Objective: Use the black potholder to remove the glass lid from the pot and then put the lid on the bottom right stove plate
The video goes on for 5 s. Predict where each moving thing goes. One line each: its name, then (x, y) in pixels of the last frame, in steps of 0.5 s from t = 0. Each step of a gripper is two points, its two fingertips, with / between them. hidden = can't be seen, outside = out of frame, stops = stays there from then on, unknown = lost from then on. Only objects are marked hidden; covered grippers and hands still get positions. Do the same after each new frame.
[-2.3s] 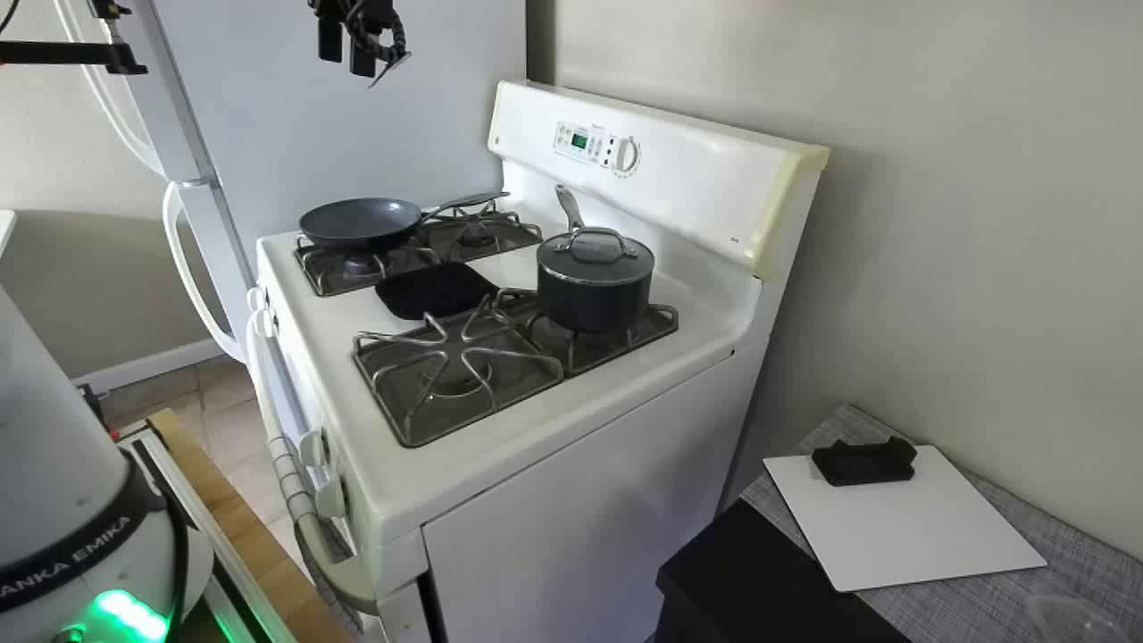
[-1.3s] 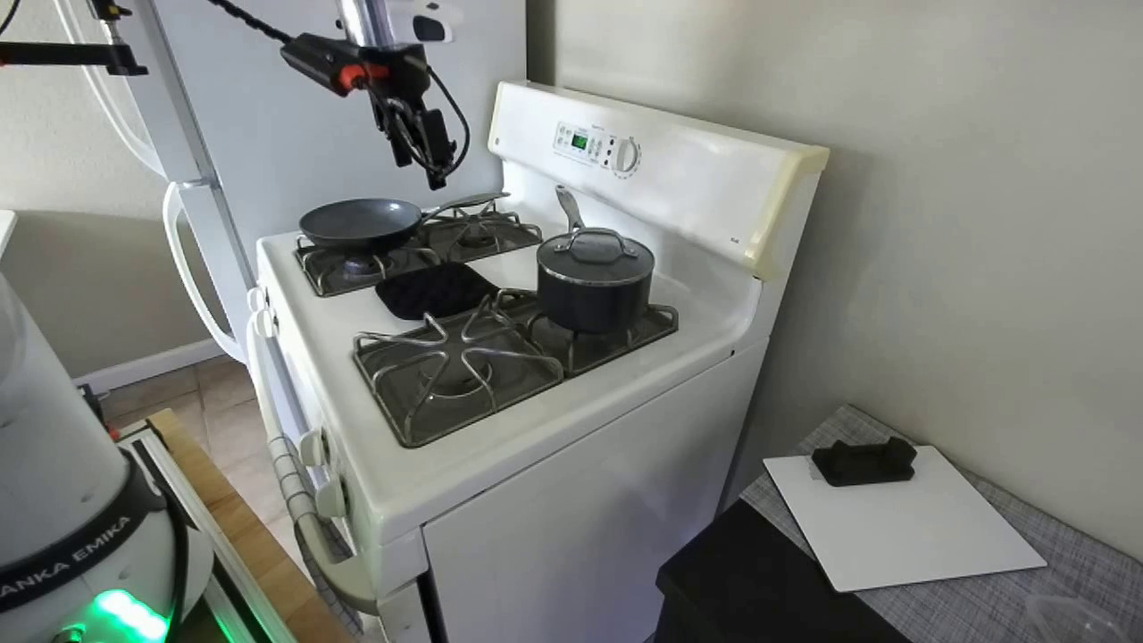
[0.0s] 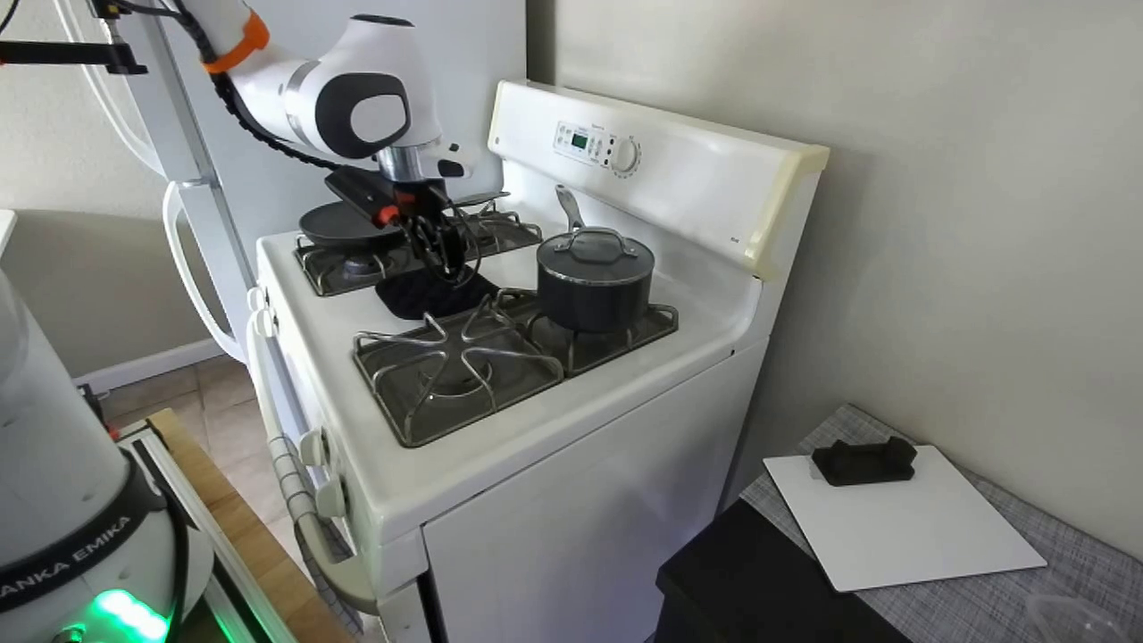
black potholder: (438, 289) (438, 289) (440, 289) (443, 289) (446, 289) (445, 289) (448, 289) (452, 288) (455, 285) (461, 247) (485, 178)
gripper: (451, 281)/(421, 259) (450, 294)/(421, 272) (455, 299)/(434, 284) (446, 289)/(444, 287) (455, 289)/(438, 278) (469, 287)/(439, 270) (476, 296)/(445, 281) (472, 293)/(455, 285) (468, 291)/(463, 288) (471, 266)/(466, 263) (494, 178)/(490, 175)

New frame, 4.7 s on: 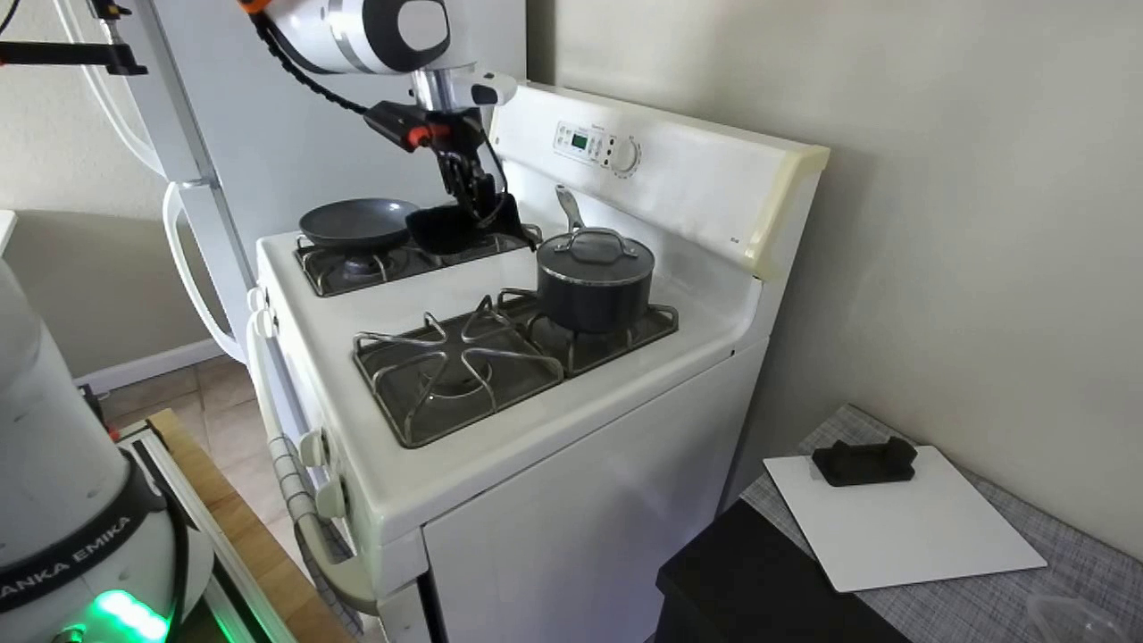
black potholder: (464, 223) (504, 145) (563, 152) (567, 161) (579, 188) (595, 206) (596, 215) (596, 221) (595, 227) (595, 234) (592, 243)
gripper: (478, 229)/(474, 226) (522, 148)/(518, 144) (578, 159)/(576, 154) (582, 169)/(580, 164) (594, 196)/(592, 192) (609, 213)/(607, 208) (610, 224)/(608, 219) (608, 227)/(606, 223) (608, 231)/(604, 222) (610, 232)/(600, 211) (602, 242)/(598, 234)

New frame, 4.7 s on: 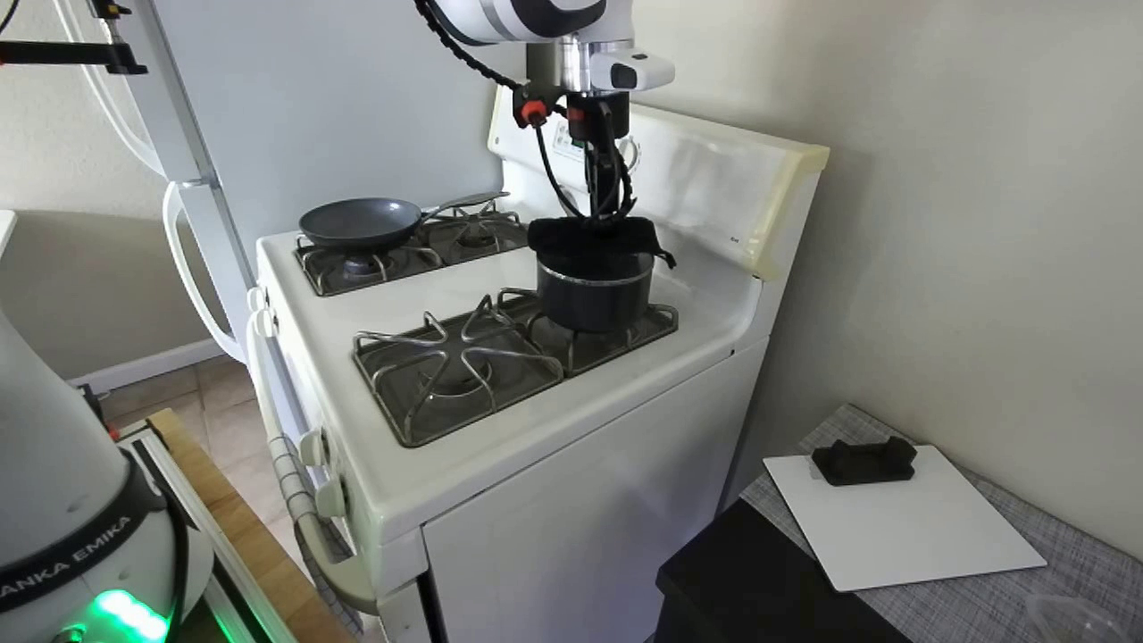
black potholder: (593, 238) (591, 246) (591, 246) (591, 246) (591, 246) (592, 246) (593, 245) (594, 242) (591, 236) (582, 227) (573, 218)
gripper: (606, 237)/(599, 222) (601, 242)/(599, 237) (602, 246)/(598, 238) (601, 245)/(599, 241) (601, 245)/(599, 241) (601, 246)/(598, 241) (601, 245)/(598, 241) (601, 244)/(598, 239) (606, 237)/(603, 232) (605, 230)/(601, 225) (583, 221)/(579, 216)

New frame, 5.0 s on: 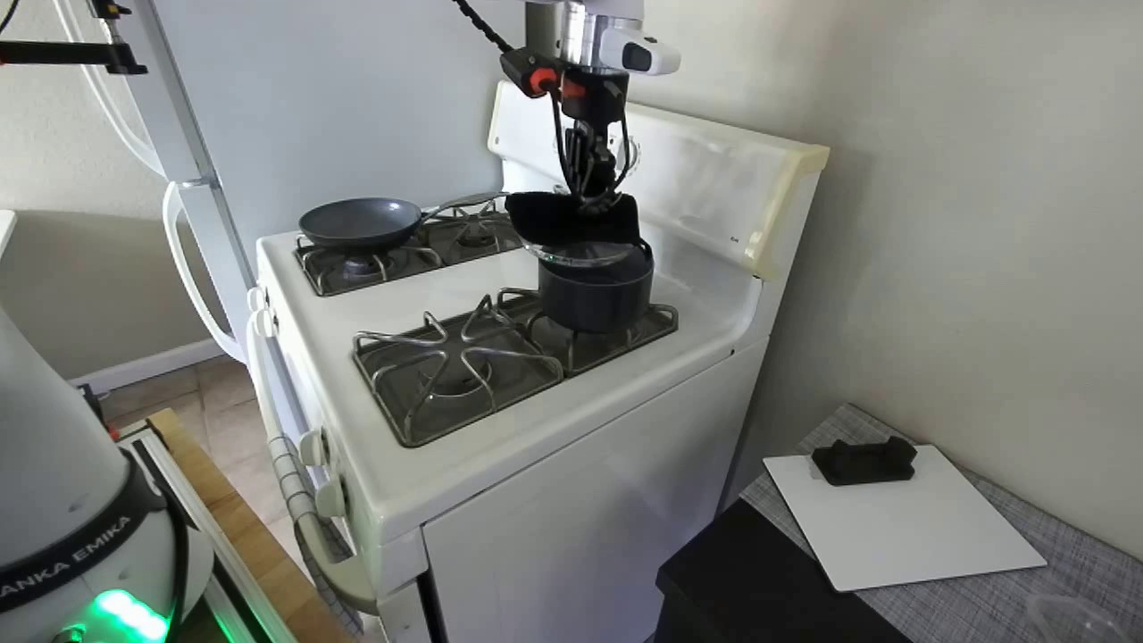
black potholder: (573, 218) (520, 220) (471, 236) (435, 263) (431, 283) (434, 298) (438, 312) (442, 324) stops
glass lid: (580, 239) (527, 241) (479, 259) (443, 287) (441, 308) (443, 321) (446, 333) (449, 344) stops
gripper: (583, 221)/(579, 216) (533, 221)/(530, 216) (487, 238)/(483, 233) (450, 265)/(447, 260) (446, 285)/(443, 279) (445, 300)/(442, 294) (453, 310)/(450, 304) (455, 324)/(453, 318) (463, 325)/(457, 314) (483, 295)/(467, 268) (488, 228)/(469, 204)

